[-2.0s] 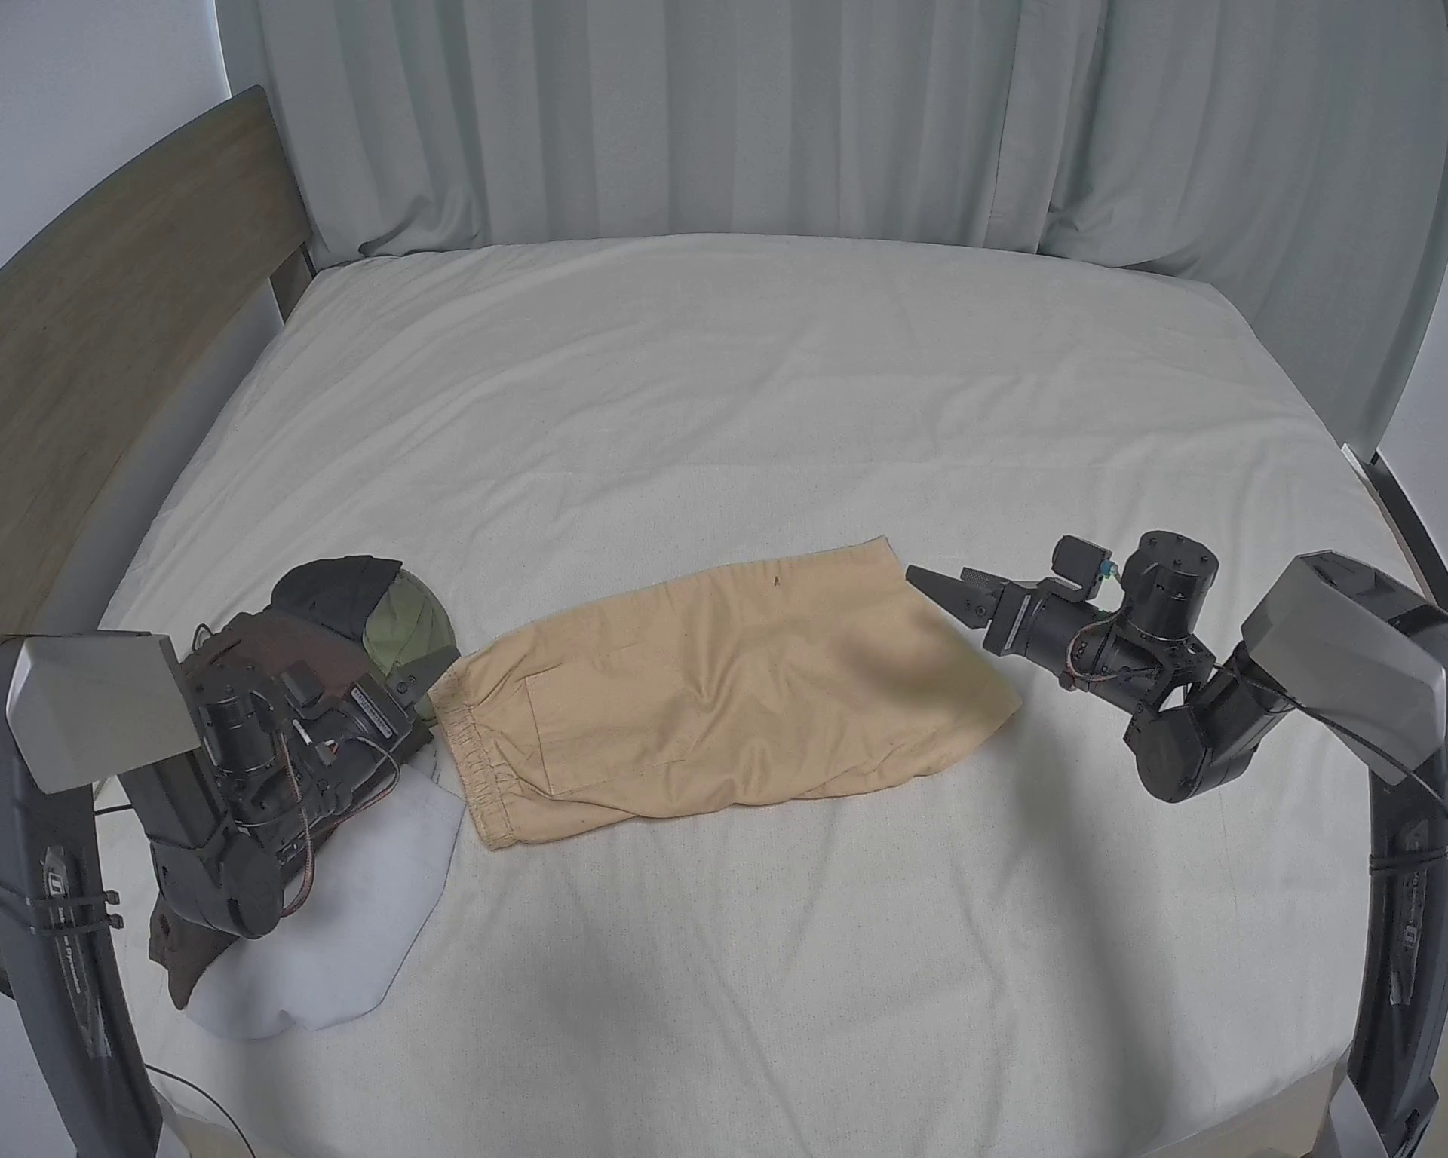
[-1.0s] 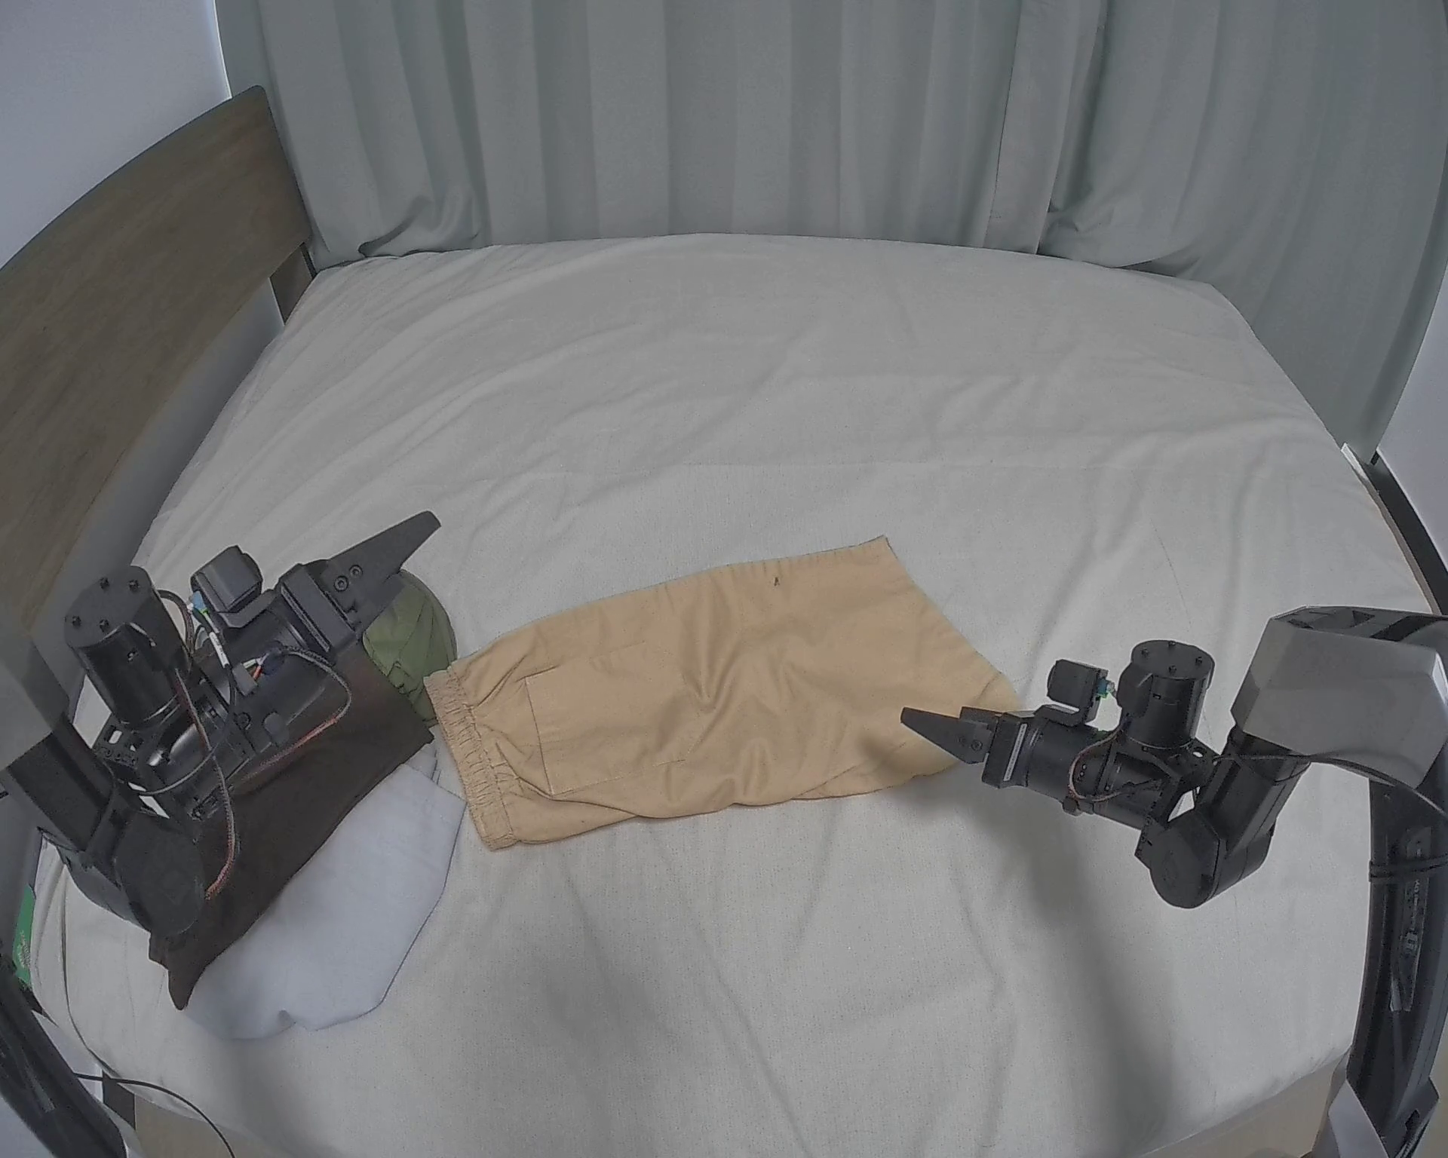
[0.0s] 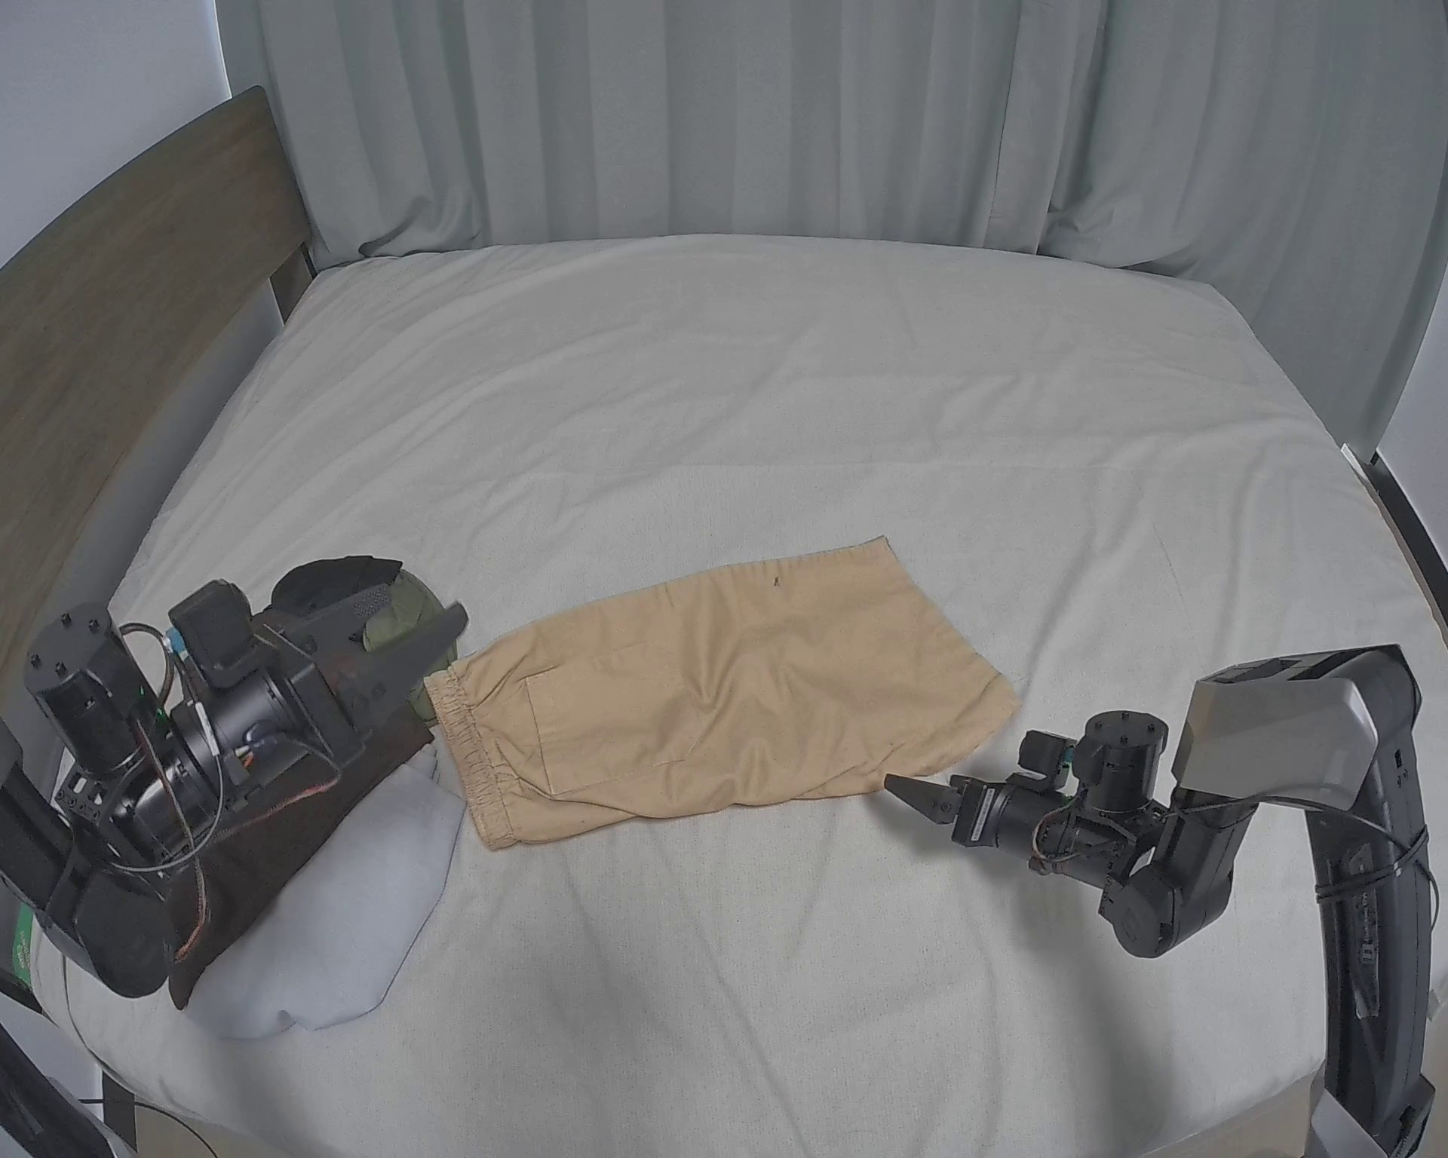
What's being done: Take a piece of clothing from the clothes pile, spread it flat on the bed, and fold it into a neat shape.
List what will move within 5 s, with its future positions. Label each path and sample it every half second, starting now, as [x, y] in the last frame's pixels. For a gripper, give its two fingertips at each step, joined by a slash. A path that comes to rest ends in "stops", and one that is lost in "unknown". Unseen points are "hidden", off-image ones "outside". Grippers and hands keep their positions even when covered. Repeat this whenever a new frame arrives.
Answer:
khaki shorts: [722, 697] [722, 697] [722, 697] [722, 697] [727, 702] [742, 717] [778, 755] [793, 777] [802, 794] [808, 805] [808, 805]
robot's left gripper: [387, 597]/[459, 620] [405, 641]/[482, 702] [405, 637]/[482, 695] [406, 643]/[484, 698] [411, 646]/[490, 698] [414, 656]/[493, 707] [417, 659]/[496, 709] [421, 664]/[500, 713] [422, 665]/[501, 714] [422, 667]/[501, 716] [430, 674]/[509, 726]
robot's right gripper: [889, 775]/[952, 777] [838, 754]/[900, 770] [825, 734]/[884, 757] [837, 744]/[875, 758] [859, 759]/[864, 760] [884, 768]/[889, 770] [917, 816]/[922, 818] [955, 878]/[960, 879] [928, 913]/[993, 921] [890, 979]/[970, 967] [875, 908]/[945, 884]

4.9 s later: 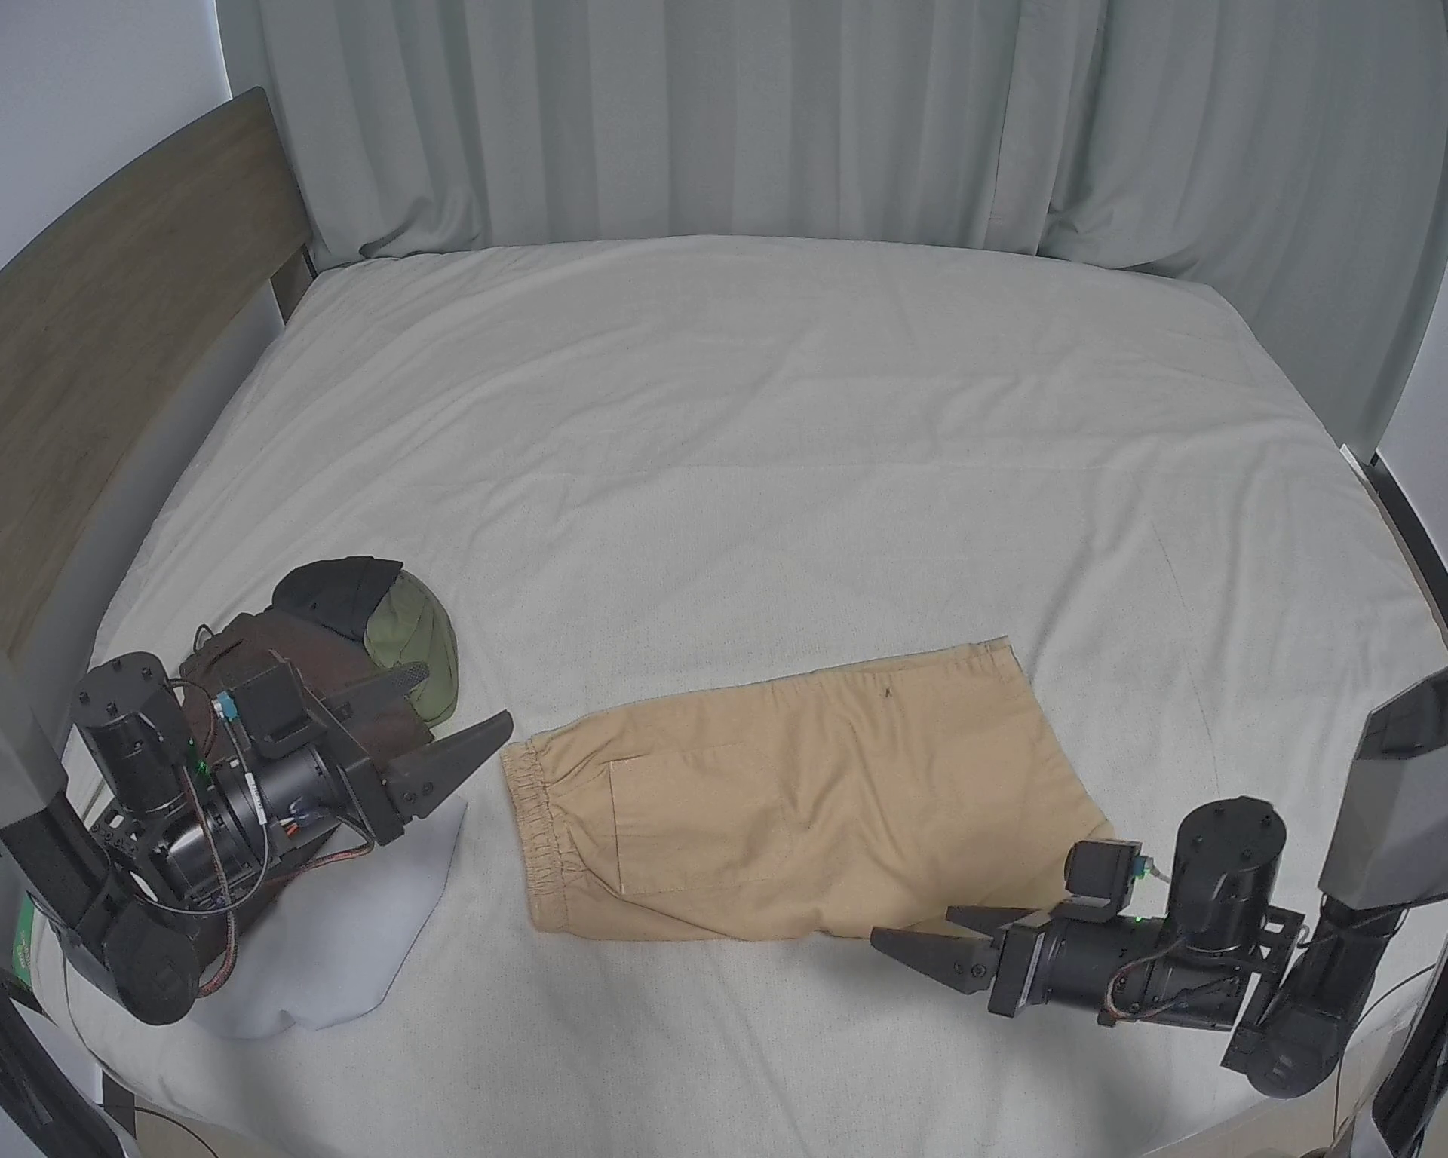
robot's left gripper: [426, 673]/[506, 724] [439, 686]/[518, 739] [448, 705]/[527, 756] [470, 765]/[547, 807] [486, 814]/[560, 844] [490, 835]/[563, 861] [498, 844]/[566, 838] [520, 857]/[591, 850] [556, 854]/[622, 826] [560, 851]/[625, 824] [585, 844]/[593, 840]
robot's right gripper: [875, 931]/[949, 909] [902, 814]/[958, 787] [928, 748]/[978, 729] [947, 732]/[995, 719] [940, 744]/[991, 731] [934, 753]/[986, 741] [928, 762]/[982, 750] stops

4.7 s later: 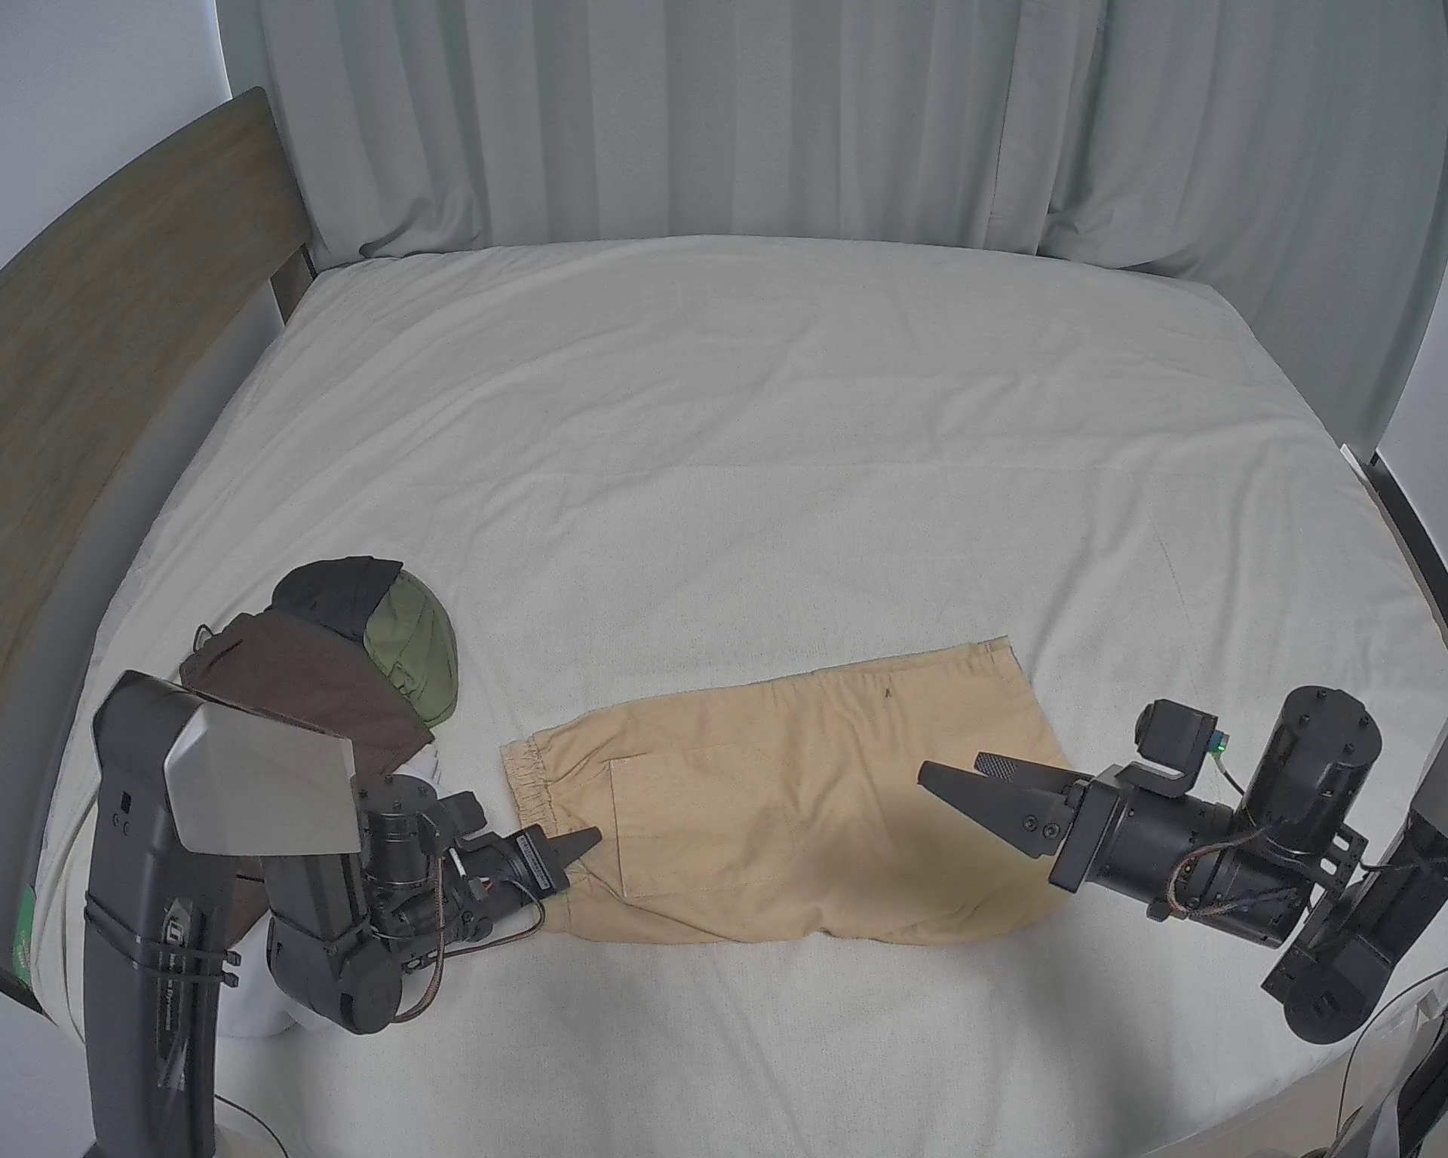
khaki shorts: [808, 805] [806, 807] [792, 814] [769, 822] [754, 824] [742, 825] [734, 826] [740, 825] [750, 823] [761, 821] [781, 814]
robot's left gripper: [580, 844]/[599, 836] [585, 845]/[593, 842] [581, 858]/[589, 854] [536, 845]/[542, 841] [517, 837]/[522, 833] [490, 827]/[495, 823] [489, 817]/[495, 813] [508, 807]/[514, 803] [541, 802]/[547, 798] [583, 784]/[590, 780] [617, 771]/[624, 766]
robot's right gripper: [926, 768]/[981, 756] [926, 771]/[981, 759] [926, 772]/[981, 761] [928, 771]/[983, 760] [928, 771]/[983, 760] [930, 769]/[985, 758] [931, 769]/[985, 759] [935, 763]/[989, 754] [938, 758]/[992, 749] [946, 749]/[1000, 742] [954, 738]/[1006, 731]

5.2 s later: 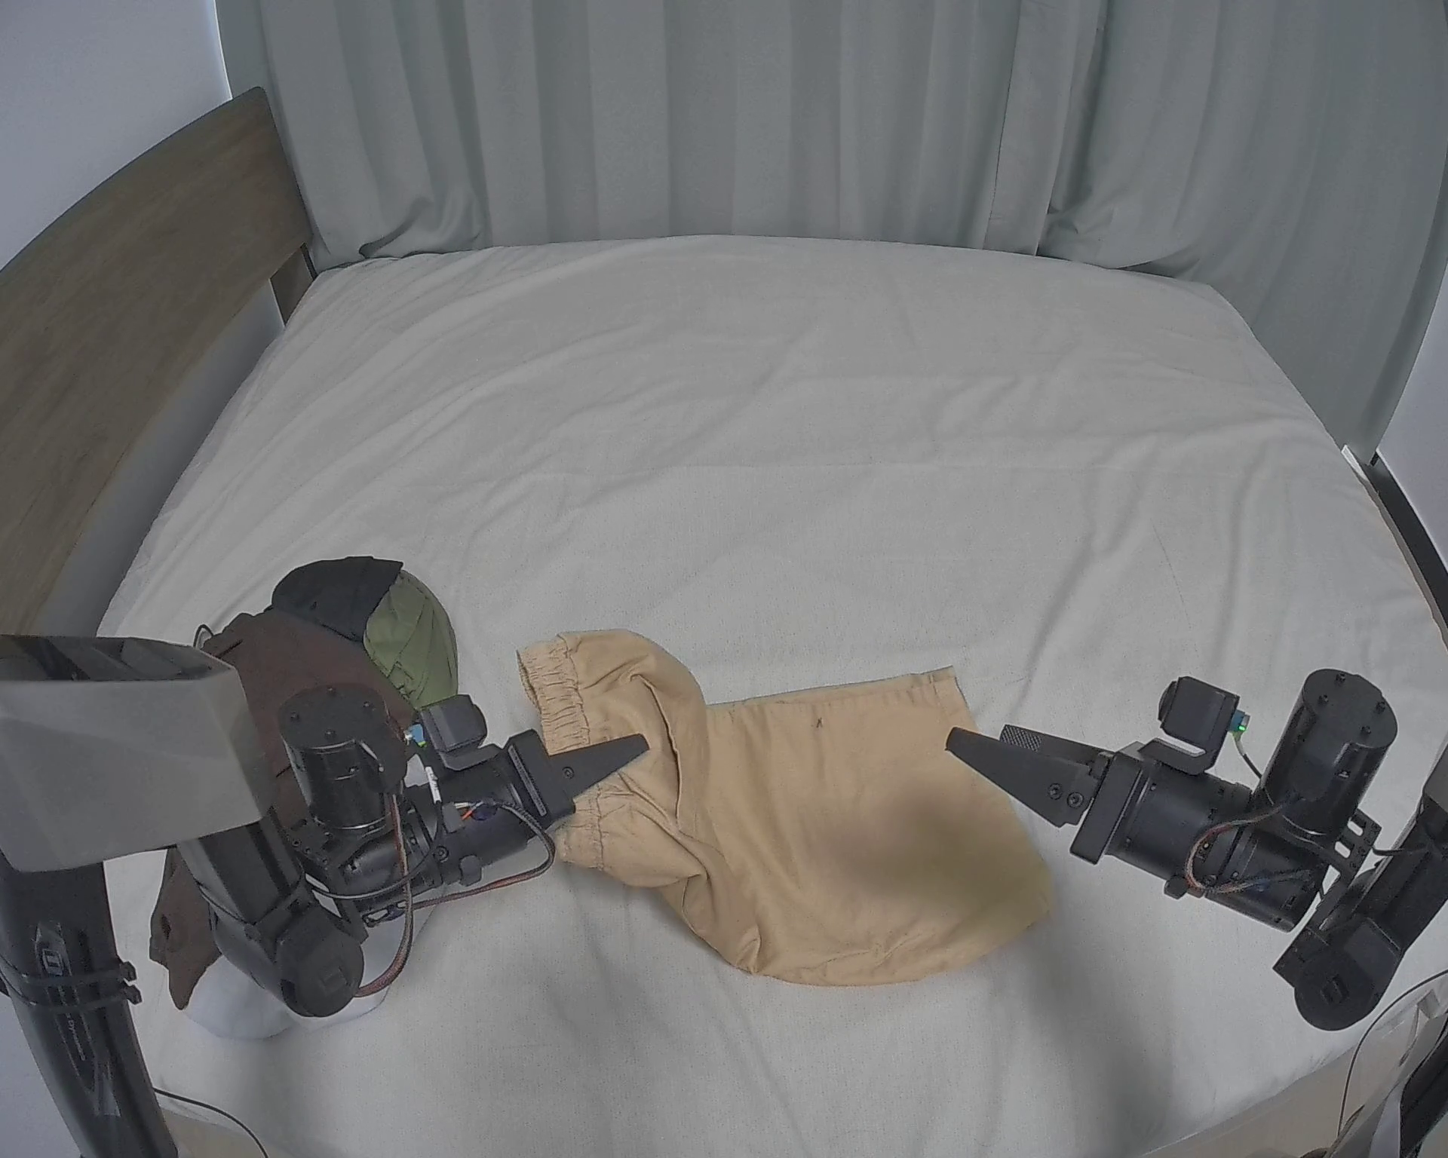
khaki shorts: [787, 812] [812, 810] [831, 810] [849, 810] [866, 817] [873, 823] stops
robot's left gripper: [635, 752]/[642, 746] [684, 756]/[691, 751] [729, 756]/[735, 750] [774, 749]/[781, 743] [839, 763]/[846, 758] [871, 780]/[878, 775] [867, 781]/[888, 767] [863, 801]/[928, 768] [818, 782]/[889, 757] [708, 755]/[798, 776] [552, 710]/[640, 771]
robot's right gripper: [956, 733]/[1007, 728] [975, 700]/[1024, 702] [981, 692]/[1030, 695] [993, 676]/[1039, 682] [1005, 638]/[1049, 652] [1005, 639]/[1048, 653] [1004, 640]/[1048, 654] [1005, 640]/[1049, 655] [989, 674]/[1036, 686] [967, 727]/[1020, 737] [943, 755]/[998, 759]

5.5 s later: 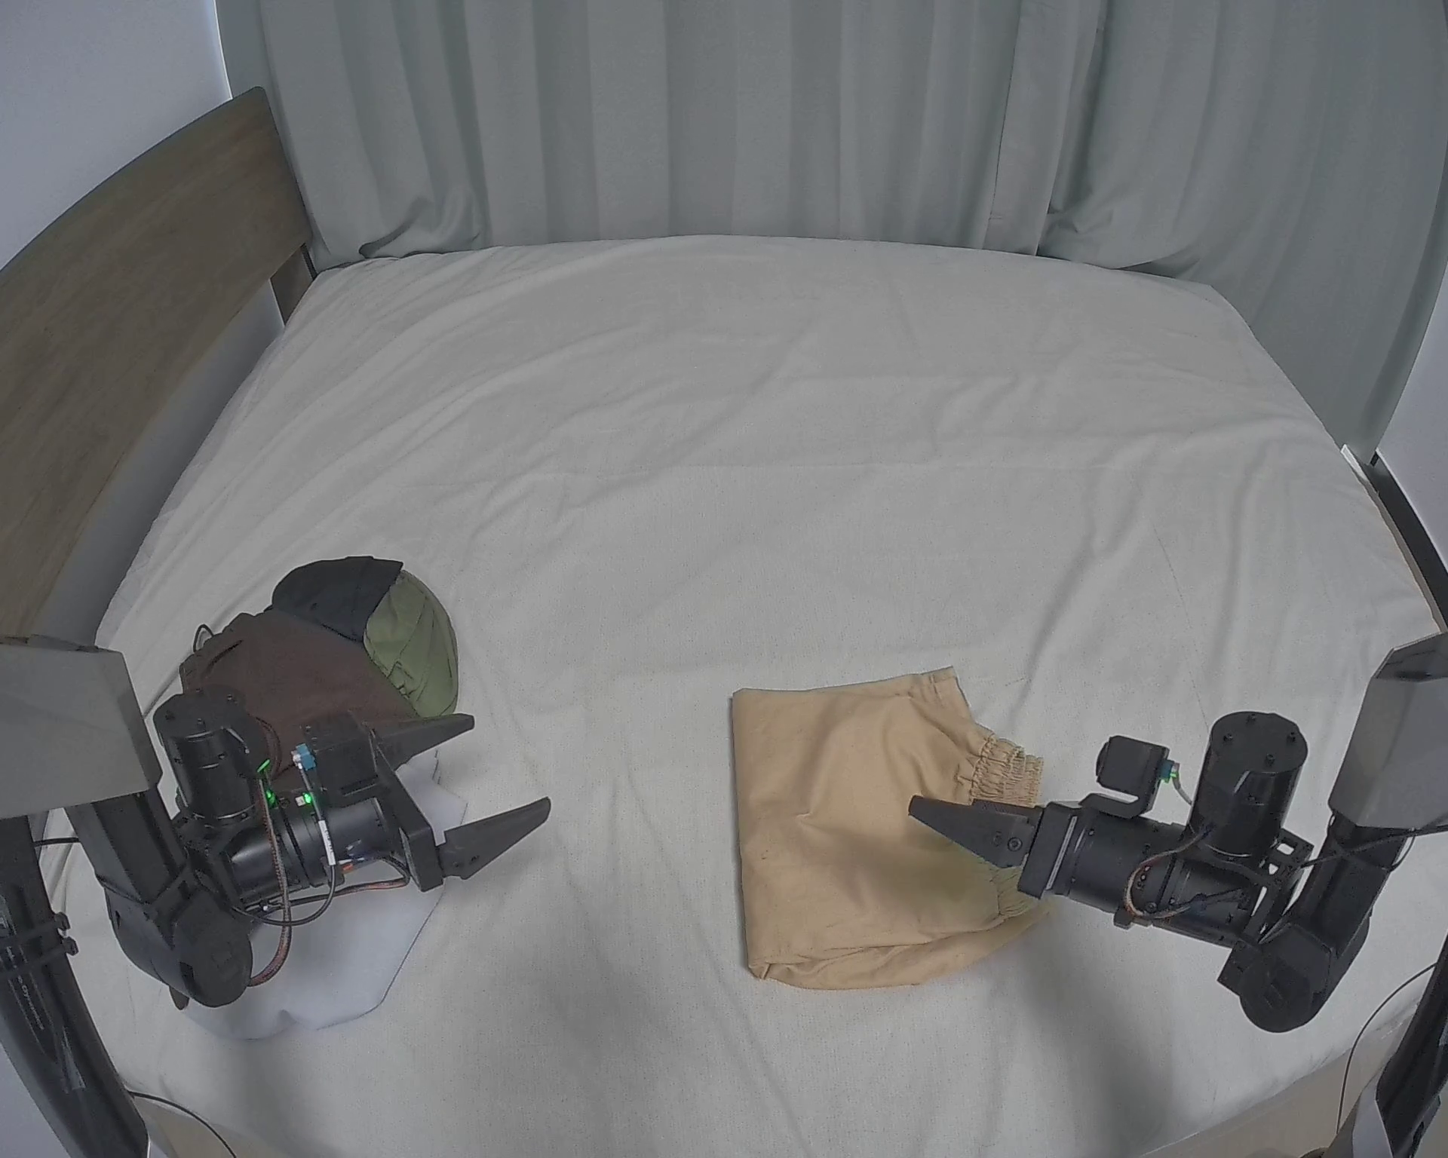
robot's right gripper: [916, 800]/[975, 800] [899, 864]/[965, 864] [917, 901]/[990, 897] [923, 761]/[990, 782] [942, 736]/[1006, 764] [952, 730]/[1020, 751] [993, 807]/[1064, 799] [983, 877]/[1054, 868] [956, 888]/[1024, 889] [938, 884]/[1006, 887] [969, 886]/[977, 887]

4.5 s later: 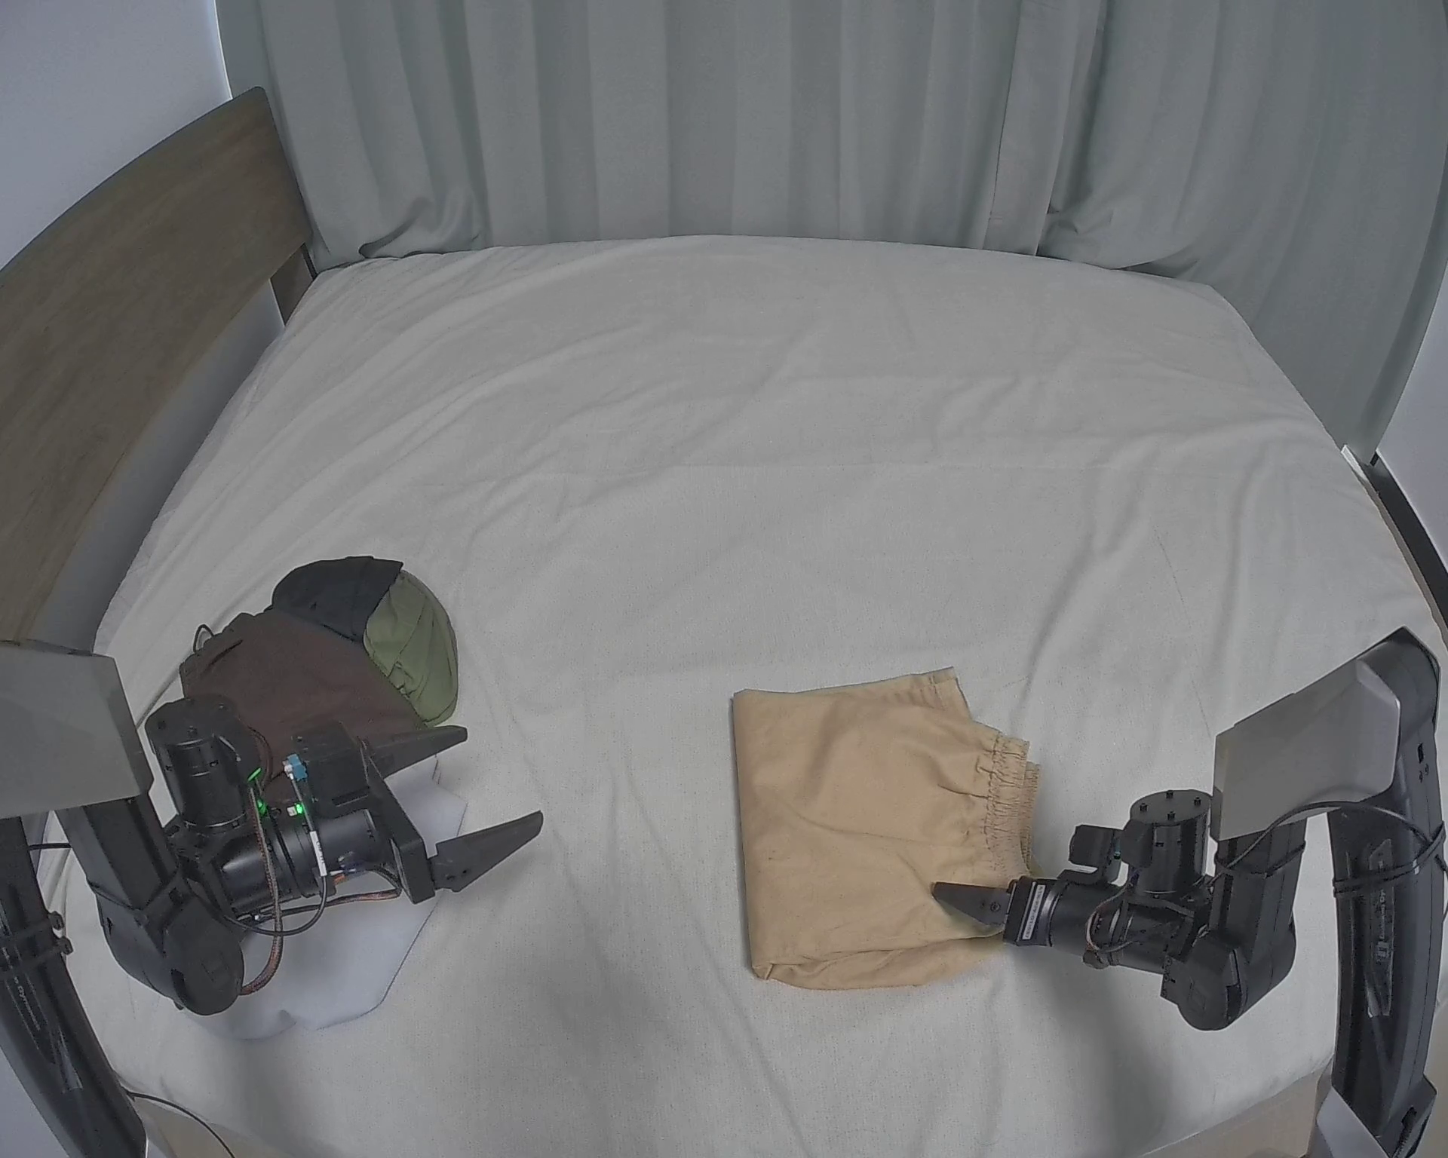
khaki shorts: [882, 830] [881, 828] [880, 826] [879, 824] [878, 821] [878, 819] [878, 807] [876, 792] [858, 744] [819, 678] [808, 617]
robot's right gripper: [938, 884]/[1006, 887] [969, 886]/[977, 887] [962, 885]/[971, 885] [961, 855]/[971, 855] [955, 842]/[966, 842] [954, 836]/[964, 836] [945, 806]/[956, 804] [937, 771]/[947, 769] [917, 697]/[926, 695] [883, 624]/[891, 622] [872, 553]/[878, 554]

